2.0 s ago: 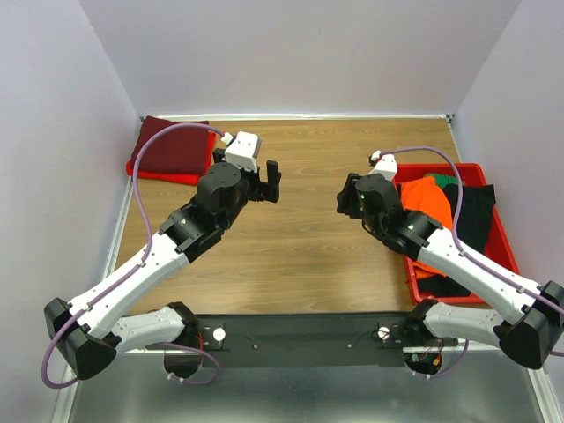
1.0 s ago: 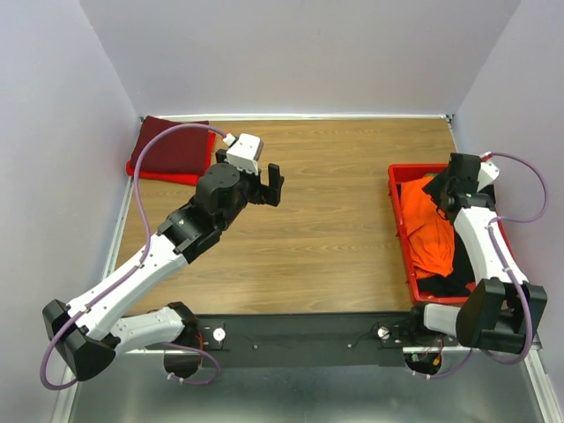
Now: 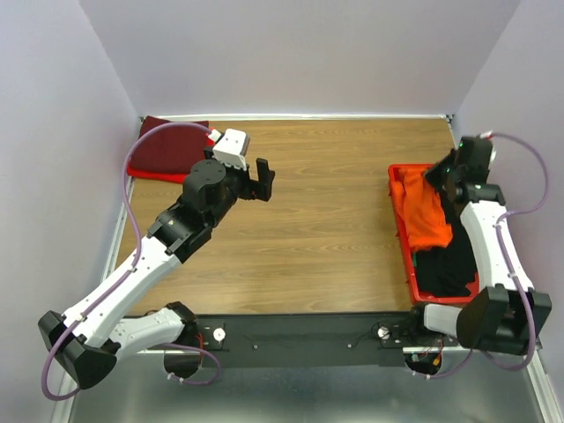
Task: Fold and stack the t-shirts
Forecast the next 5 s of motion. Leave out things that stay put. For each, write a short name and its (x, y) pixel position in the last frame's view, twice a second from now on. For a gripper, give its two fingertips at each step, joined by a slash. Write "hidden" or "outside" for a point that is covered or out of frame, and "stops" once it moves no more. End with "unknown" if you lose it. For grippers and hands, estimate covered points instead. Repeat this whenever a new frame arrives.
orange t-shirt: (424, 208) (317, 148) (302, 199) (303, 205) (303, 206) (302, 205) (299, 201) (291, 207) (308, 196) (297, 199) (297, 199)
robot's left gripper: (241, 163)/(272, 171) (222, 156)/(255, 160) (226, 174)/(255, 173) (237, 215)/(255, 210) (240, 231)/(252, 226) (248, 229)/(252, 227) (237, 202)/(237, 202) (199, 158)/(199, 158) (189, 164)/(189, 164) (183, 170)/(183, 170) (182, 172)/(182, 172)
robot's right gripper: (423, 171)/(423, 171) (333, 112)/(333, 112) (357, 163)/(374, 169) (316, 227)/(333, 227) (318, 228)/(334, 228) (320, 225)/(337, 226) (328, 218)/(328, 218) (360, 165)/(360, 165) (377, 126)/(377, 126) (353, 150)/(371, 154) (349, 239)/(362, 245)

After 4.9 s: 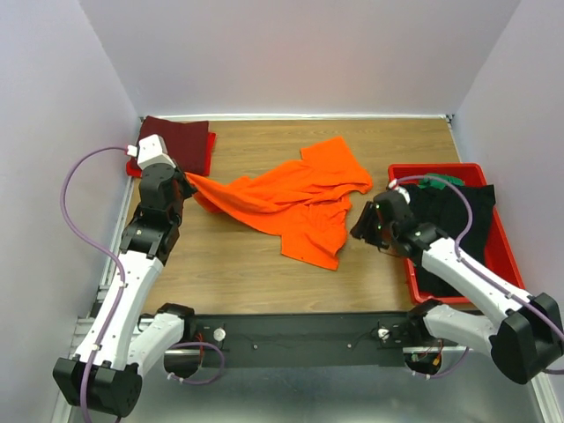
orange t-shirt: (297, 199) (297, 199) (297, 199) (290, 193) (277, 176) (269, 181) (268, 109) (278, 141) (285, 171) (288, 184) (285, 182)
robot's left gripper: (182, 172)/(182, 172) (183, 173)/(183, 173) (182, 173)/(182, 173) (182, 172)/(182, 172) (156, 125)/(156, 125) (136, 91)/(136, 91) (142, 30)/(142, 30) (156, 82)/(156, 82) (191, 195)/(191, 195) (181, 197)/(181, 197) (155, 144)/(155, 144)
robot's right gripper: (352, 230)/(366, 236) (336, 234)/(347, 241) (333, 240)/(344, 247) (334, 231)/(334, 231) (376, 126)/(376, 126) (367, 84)/(367, 84) (368, 40)/(368, 40) (364, 87)/(364, 87) (367, 216)/(367, 216) (376, 211)/(376, 211) (386, 143)/(386, 143)

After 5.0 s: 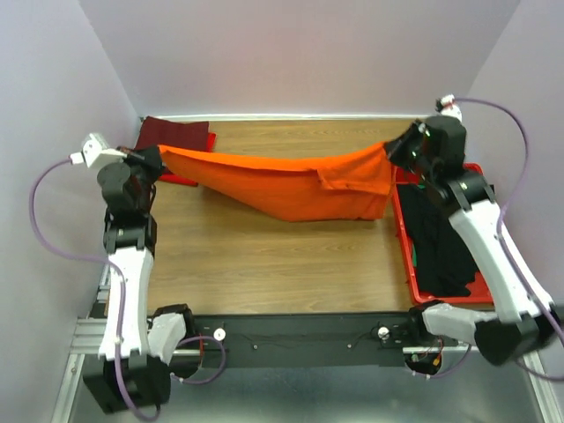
orange t-shirt: (285, 182) (273, 123) (275, 67) (278, 135) (279, 165) (281, 182) (283, 193) (285, 195) (285, 193) stops
robot's left gripper: (155, 144)/(155, 144) (163, 54)/(163, 54) (151, 20)/(151, 20) (172, 127)/(172, 127) (173, 189)/(173, 189) (166, 219)/(166, 219) (166, 230)/(166, 230) (167, 229)/(167, 229) (174, 214)/(174, 214) (183, 206)/(183, 206) (186, 198)/(186, 198)
robot's right gripper: (386, 143)/(386, 143) (371, 52)/(371, 52) (381, 35)/(381, 35) (366, 133)/(366, 133) (367, 202)/(367, 202) (372, 231)/(372, 231) (378, 239)/(378, 239) (378, 238)/(378, 238) (373, 225)/(373, 225) (373, 217)/(373, 217) (374, 215)/(374, 215)

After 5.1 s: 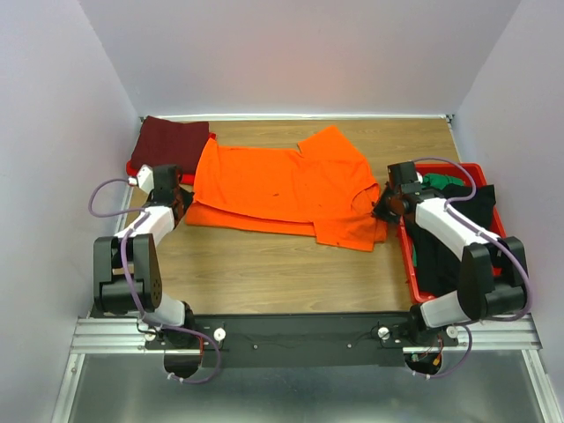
robot's left gripper: (187, 198)/(187, 198) (180, 202)/(194, 183) (183, 220)/(195, 203) (189, 228)/(199, 214) (194, 219)/(194, 219) (183, 223)/(183, 223) (183, 226)/(183, 226) (183, 225)/(183, 225) (183, 224)/(184, 223) (180, 220)/(183, 215) (181, 217)/(185, 212)
robot's right gripper: (374, 215)/(374, 215) (369, 196)/(386, 207) (349, 216)/(367, 223) (355, 220)/(373, 226) (360, 219)/(378, 225) (356, 238)/(372, 245) (356, 240)/(369, 246) (357, 238)/(368, 243) (355, 244)/(367, 249) (359, 245)/(359, 245) (356, 238)/(356, 238)

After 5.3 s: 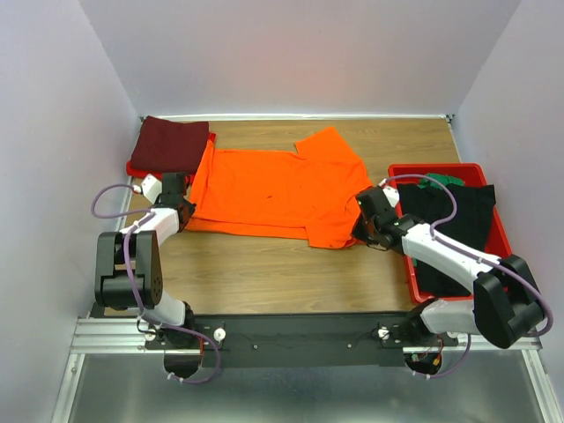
robot's left gripper: (183, 213)/(185, 211) (184, 201)/(184, 201) (188, 199)/(188, 199) (188, 196)/(188, 196) (187, 193)/(187, 193) (189, 191)/(195, 184) (191, 198)/(198, 189) (191, 202)/(198, 194) (191, 201)/(199, 193) (191, 203)/(199, 195) (191, 206)/(199, 198)
robot's right gripper: (354, 231)/(354, 231) (353, 208)/(353, 208) (361, 194)/(361, 194) (364, 192)/(364, 192) (368, 190)/(368, 190) (358, 187)/(366, 192) (344, 195)/(354, 198) (334, 221)/(336, 221) (325, 206)/(327, 206) (311, 184)/(315, 184) (332, 214)/(336, 214)

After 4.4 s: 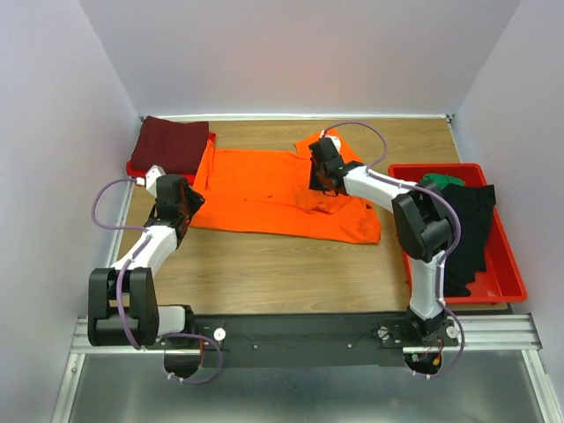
orange t-shirt: (283, 189) (283, 189) (283, 189) (283, 188) (282, 187) (282, 187) (282, 187) (282, 187) (282, 187) (283, 191) (286, 201)
robot's left gripper: (191, 203)/(199, 195) (191, 206)/(199, 198) (191, 206)/(199, 198) (191, 206)/(199, 198) (190, 207)/(199, 199) (189, 216)/(197, 207) (185, 230)/(193, 220) (185, 223)/(190, 216) (188, 218)/(188, 218) (183, 216)/(183, 216) (177, 216)/(177, 216)
robot's right gripper: (311, 185)/(315, 185) (331, 206)/(335, 207) (328, 217)/(332, 217) (319, 203)/(323, 203) (315, 193)/(323, 193) (313, 183)/(323, 184) (335, 215)/(354, 219) (359, 222)/(378, 232) (367, 230)/(371, 232) (377, 223)/(377, 223) (386, 227)/(386, 227)

